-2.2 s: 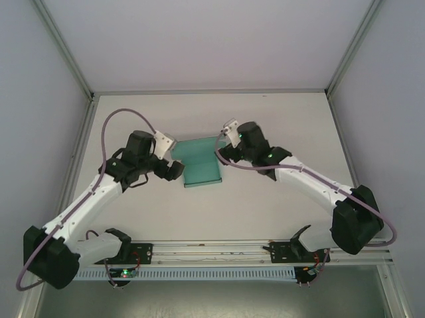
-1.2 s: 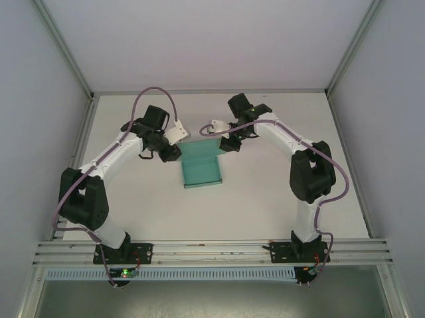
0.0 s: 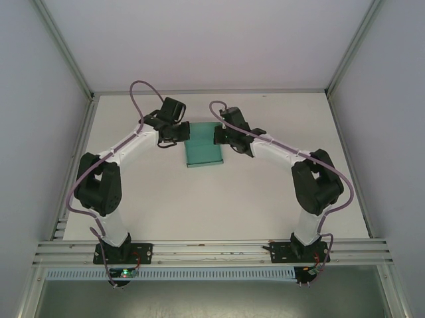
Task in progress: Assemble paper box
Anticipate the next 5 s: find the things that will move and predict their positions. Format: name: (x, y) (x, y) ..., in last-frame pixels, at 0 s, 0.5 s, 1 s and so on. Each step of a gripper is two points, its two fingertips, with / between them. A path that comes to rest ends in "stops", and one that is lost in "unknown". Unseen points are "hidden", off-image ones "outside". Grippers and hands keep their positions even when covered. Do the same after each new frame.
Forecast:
teal paper box: (203, 144) (202, 151) (201, 157) (200, 164) (195, 166) (195, 168) (196, 164) (197, 163) (197, 163) (199, 162) (206, 158)
robot's left gripper: (186, 133)/(186, 133) (187, 134)/(187, 134) (188, 151)/(192, 151) (180, 151)/(202, 150) (164, 154)/(184, 147) (172, 168)/(184, 162) (174, 166)/(183, 161) (179, 163)/(183, 160) (177, 163)/(179, 161) (177, 163)/(179, 162) (172, 151)/(185, 148)
robot's right gripper: (216, 131)/(216, 131) (216, 136)/(217, 136) (219, 148)/(220, 148) (217, 154)/(218, 154) (213, 161)/(214, 161) (211, 172)/(217, 169) (214, 178)/(233, 167) (224, 154)/(245, 150) (208, 149)/(223, 150) (200, 153)/(207, 157) (203, 151)/(207, 154)

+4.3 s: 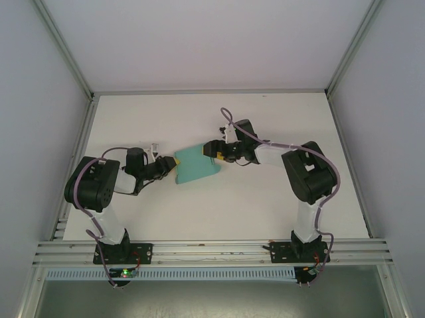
teal paper box: (197, 163) (203, 159) (210, 156) (211, 160) (212, 164) (212, 163) (213, 164) (213, 168) stops
robot's left gripper: (177, 163)/(179, 161) (175, 161)/(179, 157) (182, 142)/(201, 157) (195, 160)/(205, 183) (197, 161)/(203, 175) (198, 162)/(202, 171) (200, 165)/(202, 174) stops
robot's right gripper: (202, 152)/(213, 155) (200, 150)/(203, 153) (216, 148)/(221, 153) (220, 155)/(224, 163) (220, 154)/(224, 162) (218, 146)/(225, 167) (252, 130)/(269, 135) (230, 153)/(240, 137) (230, 157)/(237, 147) (229, 155)/(229, 155) (227, 155)/(227, 155)

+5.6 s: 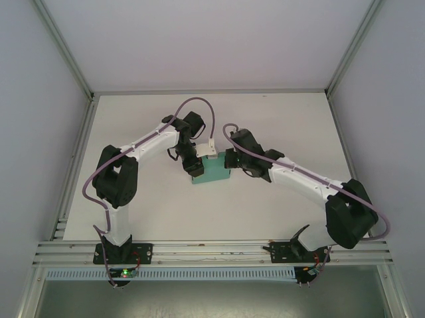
robot's left gripper: (199, 167)/(201, 174) (199, 167)/(201, 174) (198, 163)/(202, 175) (193, 152)/(203, 170) (173, 157)/(187, 166) (185, 159)/(186, 160) (186, 164)/(186, 164) (187, 165)/(187, 165) (188, 170)/(188, 170) stops
robot's right gripper: (227, 155)/(227, 155) (228, 156)/(228, 156) (226, 157)/(227, 157) (226, 159)/(226, 159) (224, 159)/(224, 158) (223, 159)/(224, 159) (224, 164)/(224, 164) (224, 165)/(224, 165) (224, 166)/(226, 165) (221, 157)/(235, 155) (224, 158)/(235, 158)

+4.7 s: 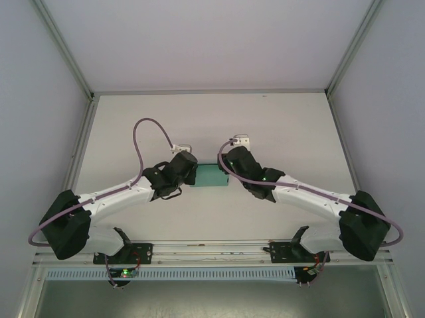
teal paper box: (210, 174) (213, 175) (213, 176) (213, 176) (212, 175) (211, 175) (211, 174) (210, 174) (210, 174) (210, 171) (215, 156)
robot's left gripper: (190, 169)/(190, 169) (188, 170)/(195, 172) (187, 172)/(206, 179) (181, 174)/(197, 172) (189, 177)/(196, 175) (190, 177)/(191, 176) (183, 172)/(195, 169) (155, 151)/(178, 146) (133, 163)/(157, 156) (128, 167)/(152, 159) (125, 168)/(149, 160)
robot's right gripper: (222, 154)/(235, 153) (226, 161)/(235, 162) (227, 161)/(233, 162) (227, 162)/(233, 163) (229, 162)/(231, 163) (229, 163)/(229, 163) (228, 161)/(233, 162) (214, 164)/(228, 146) (215, 180)/(211, 158) (213, 179)/(211, 169) (216, 155)/(216, 146)

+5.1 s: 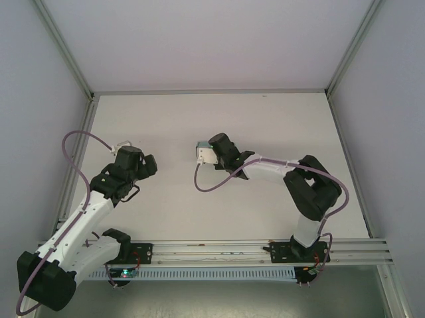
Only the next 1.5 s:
robot's left gripper: (125, 168)/(149, 160) (126, 170)/(150, 162) (121, 159)/(146, 154) (119, 157)/(143, 154)
robot's right gripper: (217, 153)/(218, 144) (222, 170)/(223, 148) (235, 160)/(250, 140) (270, 151)/(293, 147)

